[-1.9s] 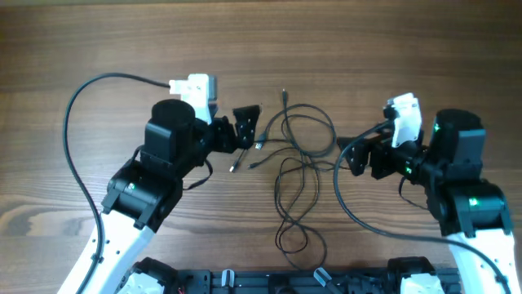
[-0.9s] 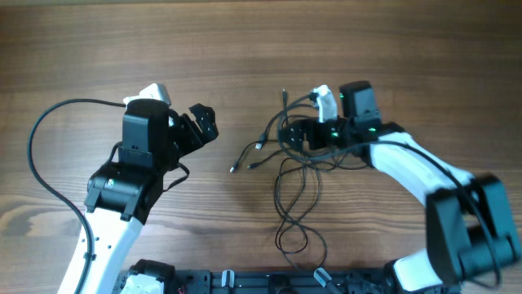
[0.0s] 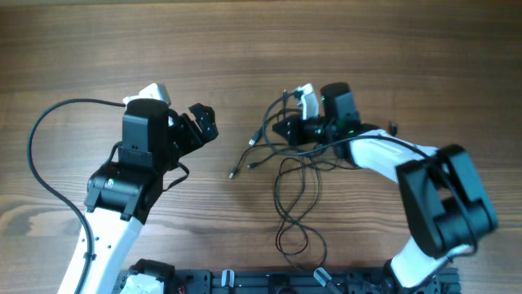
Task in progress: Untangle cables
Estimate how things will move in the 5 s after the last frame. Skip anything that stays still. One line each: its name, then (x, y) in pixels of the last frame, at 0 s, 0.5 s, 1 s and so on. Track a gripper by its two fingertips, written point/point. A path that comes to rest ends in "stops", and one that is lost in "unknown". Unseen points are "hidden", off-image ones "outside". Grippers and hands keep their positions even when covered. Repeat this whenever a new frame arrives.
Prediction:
thick black USB cable: (297, 127) (378, 79) (501, 156) (498, 175) stops
long thin black cable: (299, 191) (299, 191) (299, 191) (299, 191) (299, 191) (299, 191) (299, 191) (299, 192) (299, 193) (299, 184) (299, 131)
thin black cable: (302, 185) (302, 185) (302, 185) (302, 185) (302, 185) (302, 185) (302, 185) (301, 187) (300, 189) (298, 186) (294, 163)
robot's right gripper: (273, 129)/(273, 129) outside outside outside (482, 92)/(499, 124) (318, 127)/(348, 130) (281, 162)/(311, 153) (281, 185)/(308, 180) (274, 179)/(298, 172) (286, 187)/(286, 187) (288, 90)/(288, 90)

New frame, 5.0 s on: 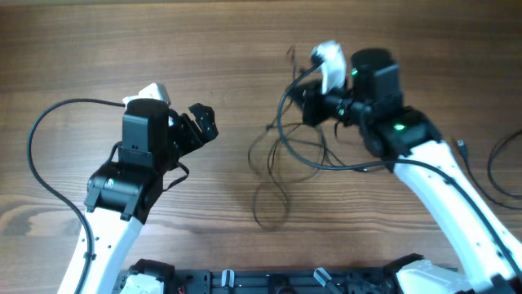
long thin black cable: (299, 131) (340, 46) (390, 37) (464, 82) (486, 106) (482, 108) (483, 105) (481, 98) stops
thin black cable: (294, 163) (317, 149) (323, 155) stops
robot's right gripper: (288, 90)/(288, 90) outside outside outside outside (476, 70)/(509, 93) (436, 70)/(462, 89) (348, 102)/(371, 103) (265, 139)/(291, 135) (242, 145)/(276, 153) (240, 147)/(268, 155)

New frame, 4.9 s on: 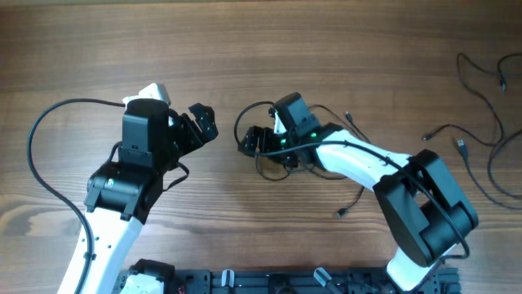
thin black cable: (323, 155) (323, 155) (336, 135) (453, 159) (488, 64) (477, 82) (462, 88) (463, 85) hidden (463, 83) (463, 83)
robot's right gripper: (240, 147)/(269, 155) (247, 151)/(255, 154) (287, 58)/(287, 58) outside outside outside (443, 7)/(487, 15) (411, 45)/(450, 56) (379, 74)/(422, 78) (363, 111)/(405, 119) (354, 115)/(393, 123)

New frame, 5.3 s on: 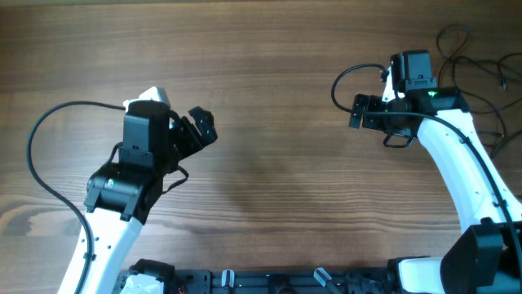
robot's left gripper: (173, 135)/(209, 117) (158, 140)/(189, 127) (135, 163)/(163, 148) (138, 159)/(176, 152) stops
robot's right gripper: (354, 115)/(393, 123) (353, 115)/(393, 123) (353, 116)/(392, 123) (353, 116)/(392, 123) (353, 116)/(392, 123) (352, 100)/(391, 108) (358, 131)/(390, 138) (367, 153)/(404, 157) (378, 149)/(423, 148) stops

